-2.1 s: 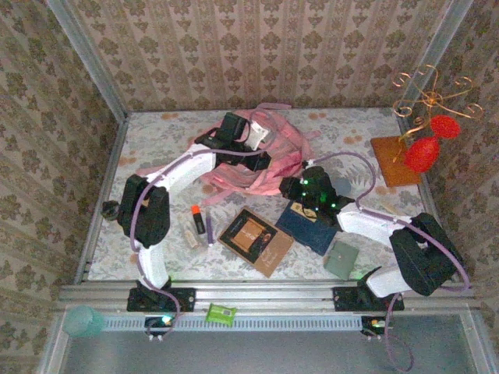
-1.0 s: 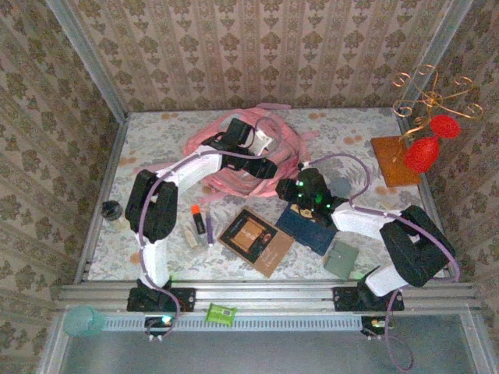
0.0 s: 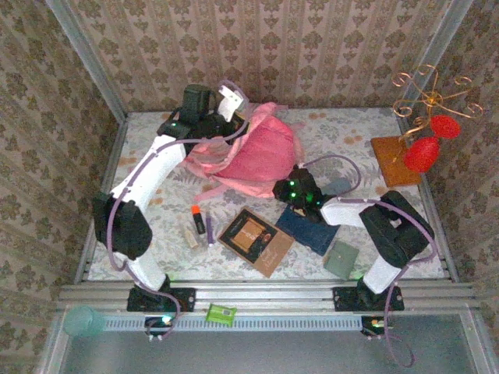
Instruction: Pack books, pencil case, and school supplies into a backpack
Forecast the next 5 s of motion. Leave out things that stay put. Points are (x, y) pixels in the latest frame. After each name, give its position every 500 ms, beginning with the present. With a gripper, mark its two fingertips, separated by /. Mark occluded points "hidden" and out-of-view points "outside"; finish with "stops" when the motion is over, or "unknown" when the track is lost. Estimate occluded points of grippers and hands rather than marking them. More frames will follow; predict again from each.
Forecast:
pink backpack: (242, 151) (235, 150) (229, 148) (224, 146) stops
brown and black book: (256, 242) (256, 242) (256, 242) (257, 242) (257, 243) (256, 243) (253, 212) (249, 189) (245, 179) (243, 172) (266, 162)
left gripper: (249, 125)/(248, 128) (245, 166)/(244, 170) (241, 208)/(240, 212) (238, 242)/(237, 247) (241, 245)/(240, 249) (243, 249)/(241, 252) (238, 210)/(237, 214) (241, 182)/(239, 187) (238, 170)/(237, 174) (236, 161)/(235, 166) (241, 157)/(240, 162)
right gripper: (274, 190)/(274, 193) (266, 201)/(266, 205) (257, 212)/(259, 217) (251, 222)/(254, 226) (256, 223)/(258, 227) (260, 224)/(263, 228) (262, 194)/(264, 198) (262, 174)/(264, 178) (258, 175)/(260, 179) (257, 178)/(259, 182) (280, 171)/(282, 176)

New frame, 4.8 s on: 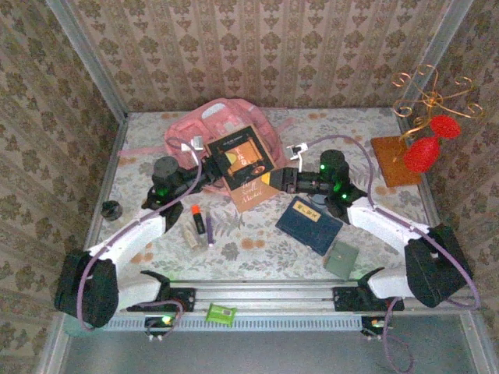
pink backpack: (224, 146) (224, 146) (224, 146) (224, 146) (230, 154) (232, 159) (233, 160) (232, 158) (223, 149) stops
brown and black book: (244, 168) (299, 153) (304, 162) (305, 168) (268, 180) (241, 169) (219, 164) (225, 160) hidden hidden hidden
left gripper: (237, 157)/(236, 161) (247, 158)/(246, 164) (262, 177)/(259, 181) (257, 169)/(254, 173) (238, 139)/(236, 143) (240, 141)/(239, 145) (238, 136)/(236, 140) (234, 133)/(232, 137) (239, 149)/(237, 153) (259, 183)/(257, 189) (286, 232)/(285, 237)
right gripper: (261, 178)/(264, 182) (307, 161)/(310, 166) (312, 168)/(314, 173) (313, 173)/(315, 178) (278, 181)/(280, 185) (250, 166)/(252, 170) (235, 159)/(237, 164) (267, 152)/(268, 159) (297, 184)/(298, 190) (312, 202)/(313, 208) (309, 206)/(310, 210)

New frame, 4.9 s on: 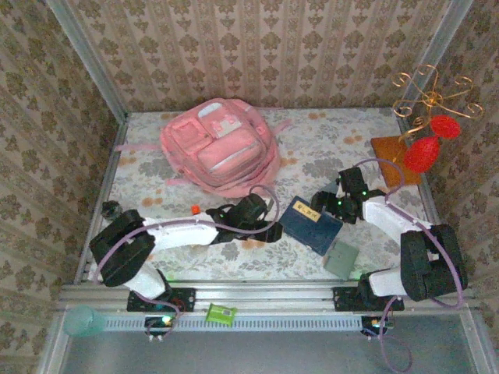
dark blue book: (309, 226) (303, 227) (280, 221) (280, 221) (280, 219) (276, 215) (274, 186) (268, 176) (262, 171) (269, 165) (300, 159)
left gripper: (285, 233)/(283, 238) (293, 229)/(292, 233) (276, 207)/(275, 212) (277, 223)/(276, 228) (276, 222)/(275, 227) (275, 221)/(274, 225) (268, 187)/(266, 191) (264, 170)/(262, 175) (260, 163)/(259, 168) (258, 163)/(257, 168) (259, 172)/(257, 176)
right gripper: (310, 204)/(312, 209) (303, 212)/(305, 217) (284, 218)/(285, 223) (285, 213)/(286, 219) (287, 215)/(288, 220) (286, 209)/(288, 213) (286, 184)/(288, 188) (281, 172)/(283, 177) (274, 176)/(276, 180) (281, 175)/(284, 180) (307, 168)/(310, 173)

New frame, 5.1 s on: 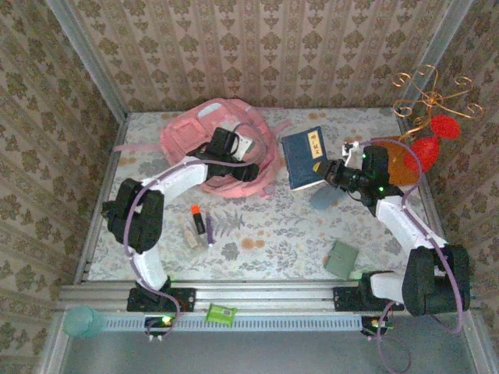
pink backpack: (221, 147) (221, 147) (221, 148) (227, 154) (232, 159) (237, 161) (243, 161) (250, 157) stops
brown and black book: hidden hidden hidden (219, 157) (224, 162) (230, 164) (241, 164) hidden hidden hidden hidden
dark blue book: (306, 158) (306, 162) (294, 172) (257, 178) (231, 165) (239, 162) (249, 162) hidden hidden hidden hidden
left gripper: (259, 174)/(257, 178) (258, 174)/(256, 178) (249, 159)/(246, 163) (246, 144)/(245, 148) (246, 140)/(245, 144) (253, 138)/(253, 142) (276, 148)/(275, 152) (268, 161)/(267, 166) (222, 187)/(223, 190) (222, 187)/(223, 190) (219, 182)/(221, 185)
right gripper: (313, 167)/(315, 171) (313, 171)/(315, 175) (302, 178)/(305, 183) (267, 179)/(269, 183) (241, 160)/(243, 165) (260, 154)/(262, 162) (299, 177)/(300, 183) (281, 206)/(282, 211) (247, 205)/(247, 209) (245, 206)/(246, 210) (236, 214)/(237, 219)

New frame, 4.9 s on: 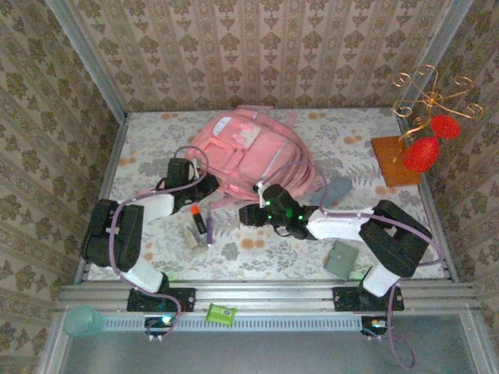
pink backpack: (251, 155) (252, 156) (253, 156) (251, 156) (250, 157) (248, 157) (246, 159) (245, 161) (243, 162) (242, 164) (240, 166)
left gripper: (219, 182)/(221, 185) (220, 178)/(221, 182) (220, 178)/(221, 182) (218, 178)/(220, 181) (216, 177)/(217, 180) (212, 177)/(213, 181) (205, 176)/(207, 180) (214, 178)/(214, 184) (245, 194)/(240, 202) (253, 196)/(249, 203) (252, 196)/(249, 202)
right gripper: (239, 215)/(239, 220) (226, 212)/(227, 217) (222, 196)/(220, 199) (232, 196)/(230, 199) (249, 199)/(246, 202) (264, 200)/(262, 203) (275, 201)/(273, 204) (268, 202)/(267, 205) (264, 201)/(264, 204) (266, 202)/(266, 205) (274, 202)/(274, 205)

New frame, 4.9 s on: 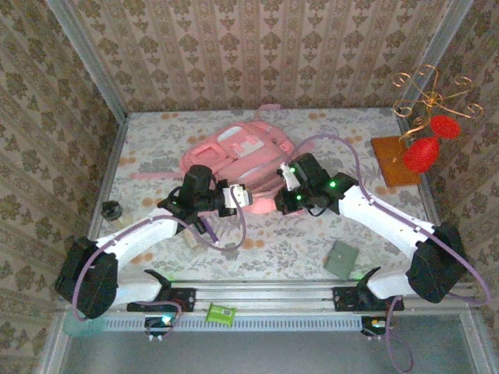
pink backpack: (241, 166) (239, 167) (237, 169) (235, 171) (234, 175) (233, 179) (232, 176) (232, 174) (236, 182) (237, 180) (239, 173)
purple pen: (209, 228) (209, 228) (209, 228) (209, 228) (208, 229) (208, 229) (207, 229) (207, 229) (205, 231) (203, 229) (190, 219)
left gripper: (251, 196)/(248, 202) (255, 199)/(252, 204) (258, 202)/(255, 205) (261, 203)/(258, 206) (262, 202)/(259, 205) (263, 200)/(260, 204) (253, 201)/(251, 204) (245, 203)/(243, 206) (257, 217)/(254, 222) (246, 196)/(242, 204) (240, 170)/(238, 176)
right gripper: (274, 201)/(274, 204) (272, 203)/(272, 207) (269, 206)/(270, 209) (267, 207)/(268, 210) (267, 206)/(268, 210) (267, 206)/(268, 209) (275, 189)/(275, 192) (283, 172)/(283, 175) (296, 173)/(296, 178) (272, 170)/(273, 175) (276, 169)/(276, 173)

